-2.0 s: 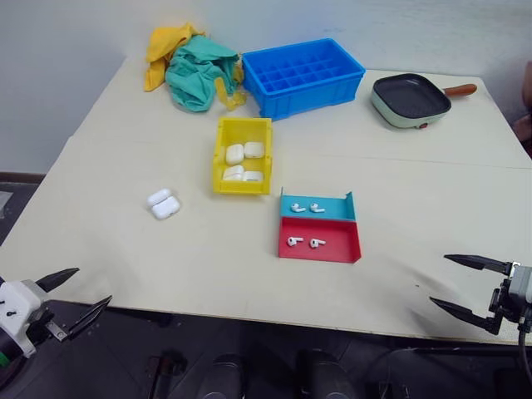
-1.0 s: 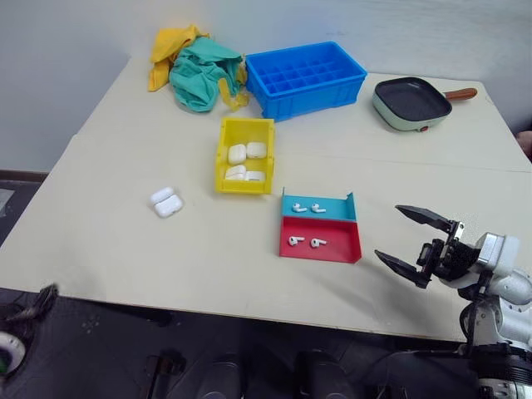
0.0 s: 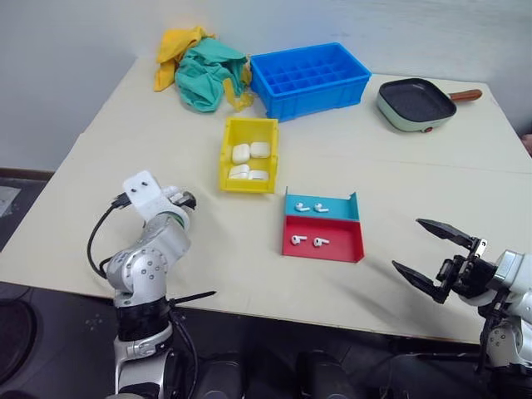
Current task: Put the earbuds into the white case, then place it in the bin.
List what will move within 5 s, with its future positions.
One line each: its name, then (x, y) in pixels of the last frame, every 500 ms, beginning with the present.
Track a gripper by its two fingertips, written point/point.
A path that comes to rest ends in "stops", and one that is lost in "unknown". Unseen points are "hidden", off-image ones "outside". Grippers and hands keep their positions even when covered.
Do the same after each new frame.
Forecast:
white earbud charging case: (172, 199) hidden hidden hidden (226, 219) (257, 241) (250, 252) (243, 253) stops
left gripper: (150, 212)/(191, 200) (157, 218)/(198, 200) (156, 216)/(194, 200) (180, 213)/(206, 215) (216, 211)/(239, 239) (248, 229)/(268, 265) (243, 241)/(263, 274) (236, 242)/(256, 273) stops
right gripper: (416, 219)/(391, 261) (415, 223)/(391, 263) (424, 234)/(400, 273) (436, 252)/(412, 290) (452, 271)/(429, 308) (403, 231)/(387, 273) (327, 224)/(322, 256) (320, 233)/(317, 247) (321, 235)/(319, 247) (319, 236)/(317, 247) (316, 237)/(315, 246)

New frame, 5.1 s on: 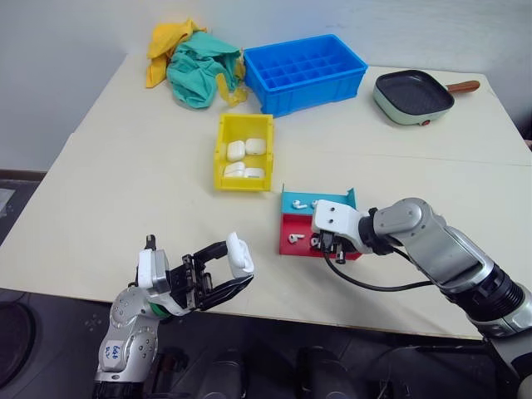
white earbud charging case: (240, 256) (255, 232) (273, 203) (286, 190) (289, 192) (273, 206) (258, 225) (250, 256) (252, 263) (255, 264) (258, 263)
white earbud: (318, 242) (330, 203) (345, 154) (319, 156) (297, 173) (279, 192) (263, 214) (255, 244) (257, 252) (260, 252) (262, 251)
left gripper: (233, 245)/(253, 276) (247, 223)/(268, 255) (264, 196)/(288, 229) (276, 185)/(302, 219) (279, 187)/(306, 222) (264, 198)/(289, 233) (250, 214)/(272, 250) (243, 241)/(262, 280) (245, 248)/(263, 288) (248, 249)/(267, 288) (251, 248)/(271, 287)
right gripper: (316, 238)/(314, 246) (329, 193)/(326, 202) (346, 137)/(340, 149) (320, 137)/(313, 151) (309, 156)/(302, 173) (354, 182)/(342, 212) (394, 205)/(377, 244) (380, 206)/(367, 233) (319, 190)/(318, 200) (315, 191)/(314, 202) (317, 198)/(316, 206)

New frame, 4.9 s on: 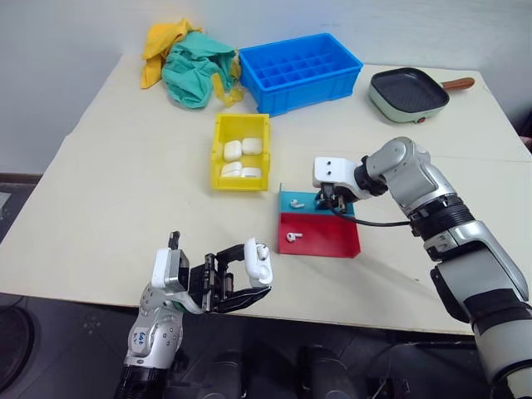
white earbud charging case: (258, 263) (257, 260) (256, 259) (256, 251) (262, 228) (278, 198) (290, 183) (289, 180) (286, 177) (294, 219) (299, 230)
white earbud: (263, 251) (261, 249) (261, 248) (261, 240) (266, 217) (282, 189) (293, 174) (293, 170) (289, 165) hidden hidden
white earbud: hidden hidden hidden hidden (329, 180) (314, 176) (301, 176) (298, 179) (295, 180) hidden hidden
left gripper: (251, 249)/(271, 288) (249, 246)/(269, 284) (249, 245)/(269, 283) (248, 239)/(269, 276) (254, 218)/(276, 253) (269, 191)/(293, 225) (281, 178)/(306, 210) (281, 174)/(307, 206) (277, 173)/(303, 203) (288, 206)/(298, 242) (295, 212)/(305, 248)
right gripper: (317, 198)/(316, 206) (318, 199)/(318, 205) (322, 200)/(322, 205) (327, 191)/(327, 197) (328, 174)/(327, 182) (313, 166)/(311, 173) (300, 165)/(298, 172) (300, 168)/(299, 176) (301, 170)/(304, 182) (321, 207)/(321, 213) (312, 221)/(310, 226)

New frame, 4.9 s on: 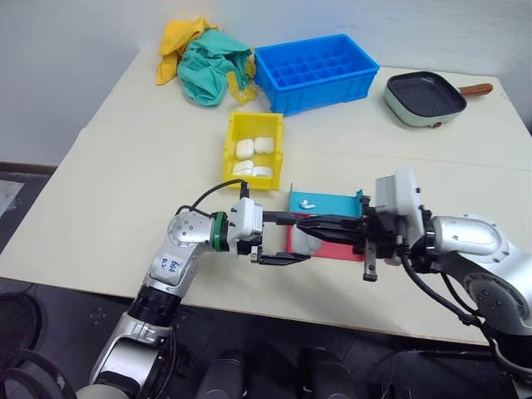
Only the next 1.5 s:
white earbud charging case: (306, 238) (272, 197) (253, 141) (250, 154)
left gripper: (303, 218)/(311, 257) (264, 187)/(280, 214) (241, 135)/(264, 151) (226, 125)/(249, 151)
right gripper: (297, 221)/(297, 225) (372, 220)/(365, 231) (430, 209)/(392, 241) (429, 206)/(388, 244)

